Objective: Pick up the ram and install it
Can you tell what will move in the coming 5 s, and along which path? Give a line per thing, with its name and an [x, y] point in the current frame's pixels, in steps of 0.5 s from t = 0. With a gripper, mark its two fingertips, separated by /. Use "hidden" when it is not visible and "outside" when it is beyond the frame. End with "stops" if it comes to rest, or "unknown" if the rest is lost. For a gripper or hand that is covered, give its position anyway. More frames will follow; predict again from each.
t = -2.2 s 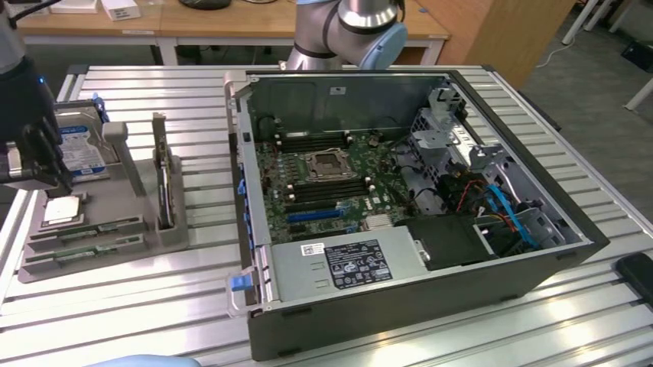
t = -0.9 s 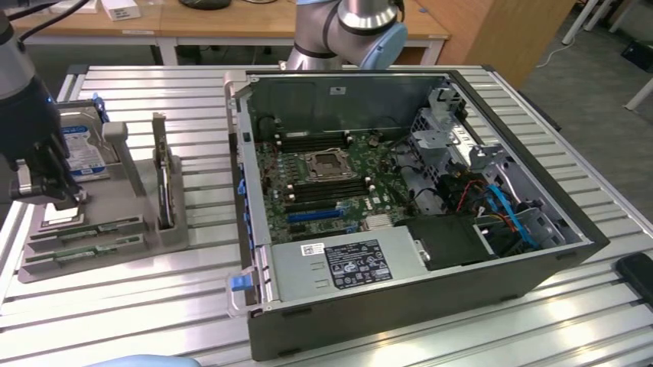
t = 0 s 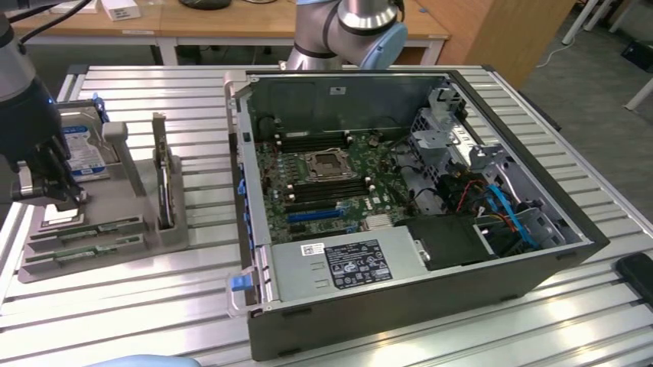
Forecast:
gripper: [70, 196]/[69, 208] [70, 196]/[69, 208] [71, 197]/[70, 209] [74, 200]/[73, 212] [74, 205]/[73, 217] [73, 211]/[72, 224] [74, 217]/[73, 229] [75, 222]/[74, 234] [76, 226]/[75, 239] [78, 231]/[77, 243] [80, 234]/[79, 247]

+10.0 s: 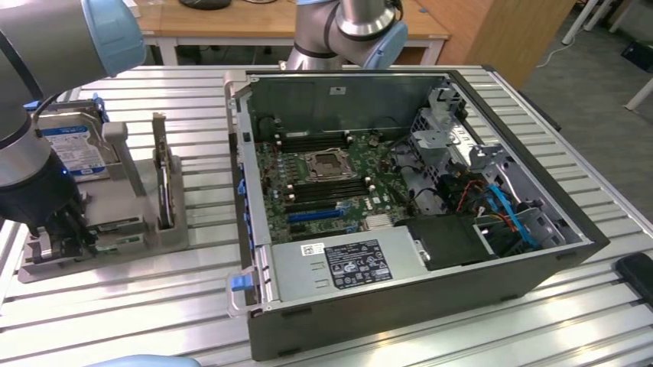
green RAM stick: [85, 253] [85, 252] [85, 252] [85, 251] [85, 251] [84, 250] [83, 248] [80, 245] [78, 241] [75, 237] [71, 234]
gripper: [85, 246]/[84, 258] [85, 249]/[84, 256] [85, 251]/[85, 254] [85, 251]/[85, 253] [85, 251]/[85, 254] [84, 250]/[84, 253] [83, 248]/[82, 250] [80, 245]/[80, 248] [78, 241]/[77, 244] [75, 238]/[75, 240] [73, 234]/[72, 236]

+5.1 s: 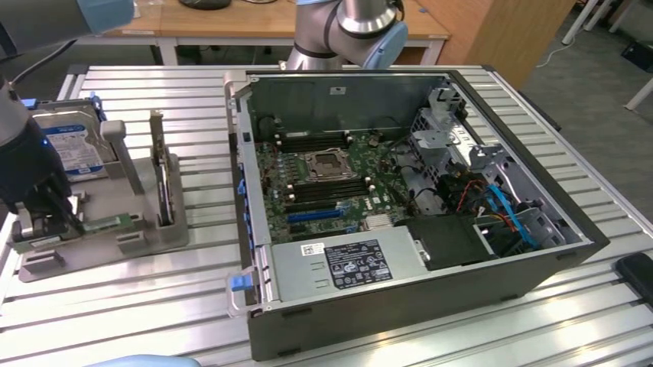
green RAM stick: [70, 233] [70, 233] [70, 233] [69, 232] [69, 231] [67, 230] [65, 228] [62, 225] [59, 222] [56, 219] [52, 216]
gripper: [72, 234]/[72, 236] [72, 233]/[72, 235] [72, 233]/[72, 235] [72, 233]/[71, 235] [70, 231]/[70, 233] [69, 229]/[68, 231] [67, 227]/[66, 229] [64, 224]/[64, 226] [62, 221]/[61, 223] [59, 218]/[58, 220] [57, 215]/[56, 217]

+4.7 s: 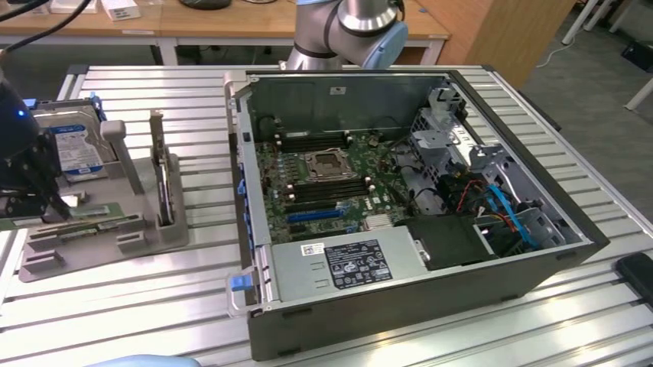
green RAM stick: [55, 218] [50, 214] [46, 211] [44, 209] [40, 205] [37, 200] [33, 196] [29, 192] [27, 189] [22, 184] [18, 179]
gripper: [58, 217]/[57, 219] [55, 214]/[54, 216] [50, 210]/[49, 212] [49, 209]/[48, 211] [48, 208]/[47, 210] [44, 203]/[43, 205] [39, 197]/[38, 199] [35, 192]/[34, 194] [32, 188]/[30, 190] [29, 184]/[27, 187] [25, 180]/[24, 182]

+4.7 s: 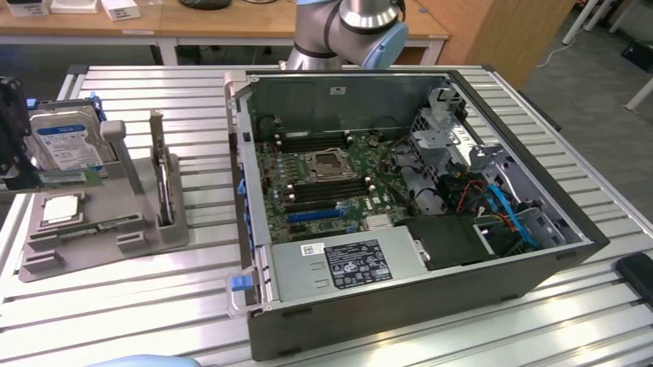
green RAM stick: [20, 182] [16, 176] [12, 170] [8, 163] [5, 156] [1, 149] [10, 147] [19, 146] [29, 145] [47, 144] [66, 143]
gripper: [28, 183]/[26, 185] [23, 177]/[22, 179] [18, 170]/[16, 173] [12, 162]/[10, 165] [6, 155]/[4, 158] [1, 149]/outside [4, 146]/[2, 149] [15, 145]/[13, 148] [31, 144]/[29, 146] [52, 143]/[50, 145] [71, 142]/[70, 144]

